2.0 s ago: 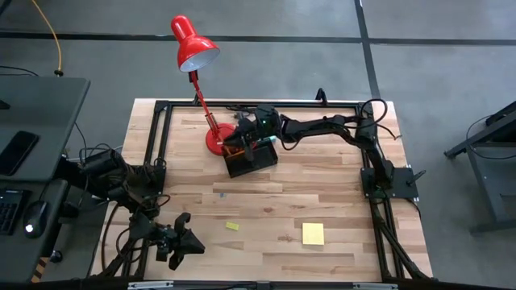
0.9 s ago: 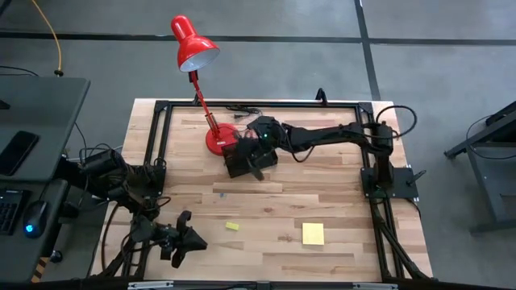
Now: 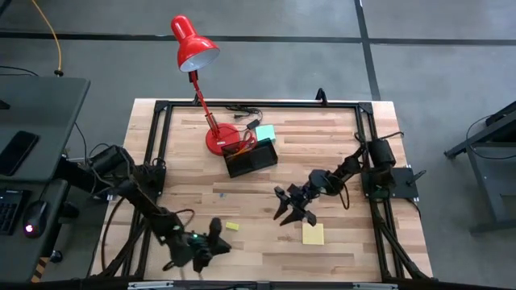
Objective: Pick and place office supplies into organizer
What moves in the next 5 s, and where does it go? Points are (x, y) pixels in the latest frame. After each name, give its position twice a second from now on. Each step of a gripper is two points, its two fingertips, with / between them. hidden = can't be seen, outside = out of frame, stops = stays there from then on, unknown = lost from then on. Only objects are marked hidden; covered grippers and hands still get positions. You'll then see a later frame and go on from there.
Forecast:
robot's left gripper: (231, 249)/(230, 251) (233, 232)/(227, 240) (229, 223)/(225, 232) (232, 219)/(228, 227) (232, 220)/(228, 228) (231, 225)/(229, 229) (233, 212)/(232, 212) (238, 177)/(238, 177) (240, 166)/(240, 167) stops
robot's right gripper: (280, 226)/(275, 221) (288, 235)/(282, 230) stops

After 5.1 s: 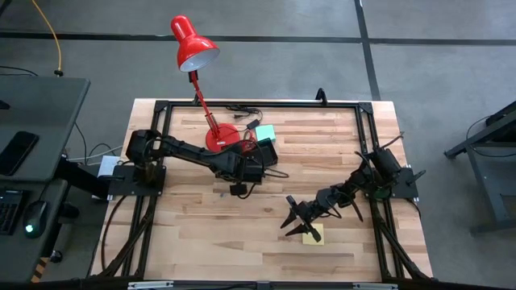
robot's left gripper: (239, 164)/(239, 167) (230, 168)/(230, 174) (226, 191)/(223, 197) (221, 193)/(217, 199) (222, 193)/(218, 199) (224, 193)/(220, 199) (224, 193)/(221, 199) (224, 197)/(223, 197) (225, 194)/(225, 194) (228, 197)/(228, 197) (231, 191)/(225, 199)

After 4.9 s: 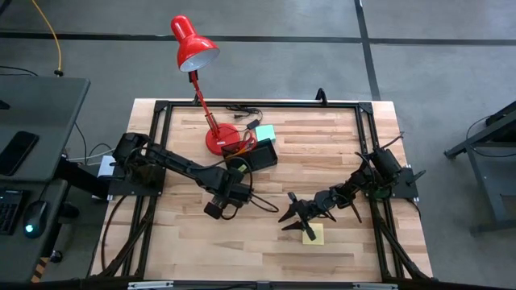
robot's left gripper: (230, 192)/(226, 199) (224, 187)/(220, 195) (228, 190)/(224, 197) (227, 196)/(226, 196) (232, 197)/(232, 197) (251, 203)/(251, 203) (236, 208)/(236, 208) (219, 198)/(220, 199) (211, 181)/(219, 190) (219, 185)/(225, 194) (223, 183)/(228, 192)

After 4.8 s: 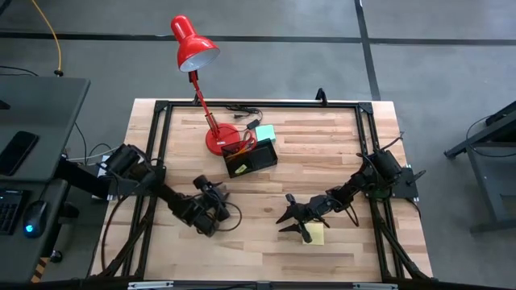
robot's left gripper: (221, 181)/(227, 190) (224, 188)/(226, 191) (227, 209)/(227, 209) (230, 214)/(230, 214) (225, 212)/(228, 220) (224, 212)/(228, 224) (218, 203)/(224, 213) (217, 203)/(223, 213) (219, 204)/(224, 212) (222, 209)/(223, 210) (223, 208)/(223, 208)

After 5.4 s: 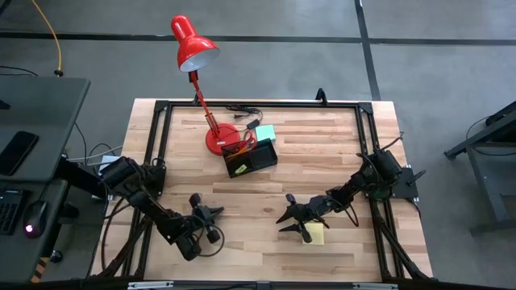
small blue pin: (222, 209) hidden hidden hidden hidden hidden (235, 168) stops
robot's left gripper: (224, 208)/(224, 208) (230, 201)/(230, 201) (255, 182)/(255, 182) (243, 169)/(243, 169) (239, 163)/(240, 163) (241, 164)/(243, 170) (263, 224)/(264, 232) (247, 230)/(246, 239) (241, 219)/(241, 228) (240, 225)/(239, 233) (240, 225)/(240, 233)
robot's right gripper: (279, 231)/(276, 224) (278, 230)/(276, 223) (278, 229)/(275, 222) (279, 232)/(276, 225) (279, 232)/(276, 225) (279, 231)/(277, 225) (279, 231)/(277, 225) (279, 231)/(276, 225) (279, 241)/(278, 234) (290, 245)/(290, 237) (310, 242)/(311, 234)

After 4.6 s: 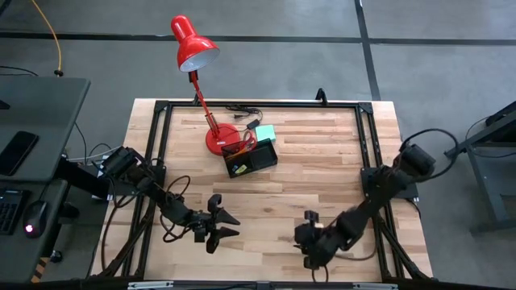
robot's right gripper: (293, 245)/(293, 237) (314, 242)/(315, 235) (323, 245)/(325, 238) (333, 242)/(335, 233) (337, 240)/(341, 228) (325, 245)/(329, 231) (317, 246)/(319, 233) (315, 252)/(318, 238) (323, 248)/(326, 233) (331, 227)/(335, 213) (323, 204)/(329, 191)

